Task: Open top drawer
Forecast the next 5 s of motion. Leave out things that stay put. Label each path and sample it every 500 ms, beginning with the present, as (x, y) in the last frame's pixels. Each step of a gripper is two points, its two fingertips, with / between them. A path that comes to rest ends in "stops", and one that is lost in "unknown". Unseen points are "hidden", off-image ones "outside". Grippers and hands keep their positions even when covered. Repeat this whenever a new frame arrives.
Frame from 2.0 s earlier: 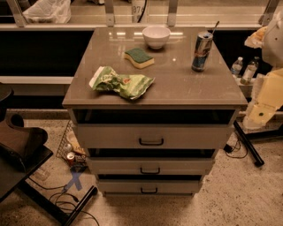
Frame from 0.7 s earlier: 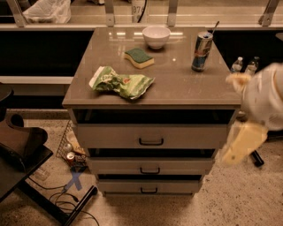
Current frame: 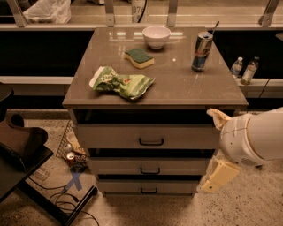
white gripper with yellow fingers: (207, 111)/(199, 190) (208, 113)/(199, 187) (207, 112)/(200, 182) (203, 109)/(199, 177) (195, 109)/(192, 171) (187, 110)/(186, 167) (184, 110)/(184, 167) (176, 113)/(179, 168) (171, 114)/(176, 168) (167, 120)/(169, 158) (166, 123)/(167, 150)

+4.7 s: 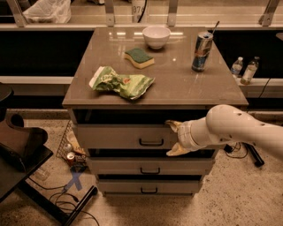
white gripper with yellow fingers: (166, 122)/(167, 154) (166, 124)/(166, 147) (165, 127)/(166, 141) (165, 127)/(166, 141) (165, 127)/(166, 141) (165, 127)/(166, 141) (165, 127)/(166, 141) (165, 127)/(166, 141) (165, 127)/(166, 142) (165, 127)/(166, 145) (165, 127)/(166, 147)

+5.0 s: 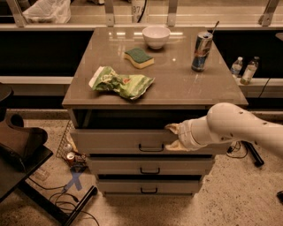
grey top drawer with black handle: (153, 133) (153, 133) (153, 133) (153, 135) (153, 139) (153, 142) (153, 143) (153, 146) (153, 149) stops
white gripper with yellow fingers: (165, 127)/(166, 147) (165, 124)/(168, 155) (165, 121)/(170, 164) (172, 130)/(174, 151) (181, 139)/(182, 152) (186, 144)/(187, 155) (187, 147)/(188, 159) (189, 151)/(191, 164) (191, 157)/(194, 170) (193, 161)/(196, 174) (194, 161)/(196, 174)

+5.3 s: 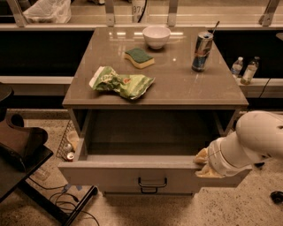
white gripper with yellow fingers: (194, 161)/(196, 173) (195, 156)/(201, 184) (195, 145)/(208, 196) (198, 135)/(214, 194) (207, 129)/(218, 175) (215, 131)/(219, 148) (218, 126)/(219, 133) (212, 124)/(213, 130) (203, 128)/(204, 133) (191, 135)/(192, 140) (185, 146)/(187, 152)

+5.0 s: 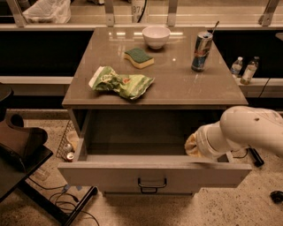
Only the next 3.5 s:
grey top drawer with black handle: (153, 151) (154, 155) (154, 161) (154, 167) (154, 172) (154, 173) (154, 173) (154, 180)
white gripper with yellow fingers: (185, 146)/(187, 152) (188, 157)/(190, 163) (195, 167)/(198, 174) (205, 178)/(207, 184) (214, 188)/(217, 195) (213, 185)/(216, 197) (211, 176)/(218, 203) (213, 158)/(229, 221)

